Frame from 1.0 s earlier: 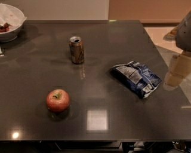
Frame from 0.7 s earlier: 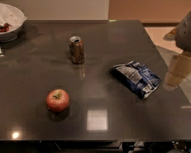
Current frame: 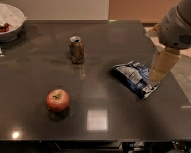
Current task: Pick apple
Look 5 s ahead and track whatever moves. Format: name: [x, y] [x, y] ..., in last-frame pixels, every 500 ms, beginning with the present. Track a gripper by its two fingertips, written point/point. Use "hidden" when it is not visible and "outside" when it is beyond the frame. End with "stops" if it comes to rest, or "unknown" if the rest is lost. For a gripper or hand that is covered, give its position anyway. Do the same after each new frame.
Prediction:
red apple: [58, 101] [58, 101] [58, 101] [58, 101] [58, 101] [58, 101] [58, 101] [58, 101] [58, 101] [58, 100] [59, 97]
robot gripper with beige padded fingers: [152, 84]/[147, 35] [131, 87]/[126, 40] [113, 95]/[106, 48] [100, 102]/[93, 55] [87, 110]/[81, 62] [76, 116]/[71, 67] [67, 121]/[62, 72] [62, 124]/[57, 75] [60, 124]/[54, 77] [59, 118]/[55, 83] [59, 111]/[55, 84]

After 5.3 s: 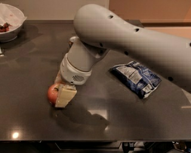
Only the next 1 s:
red apple: [59, 94] [64, 84] [67, 74]
robot gripper with beige padded fingers: [59, 107]/[56, 86] [64, 97]/[60, 76] [68, 87]/[62, 65]

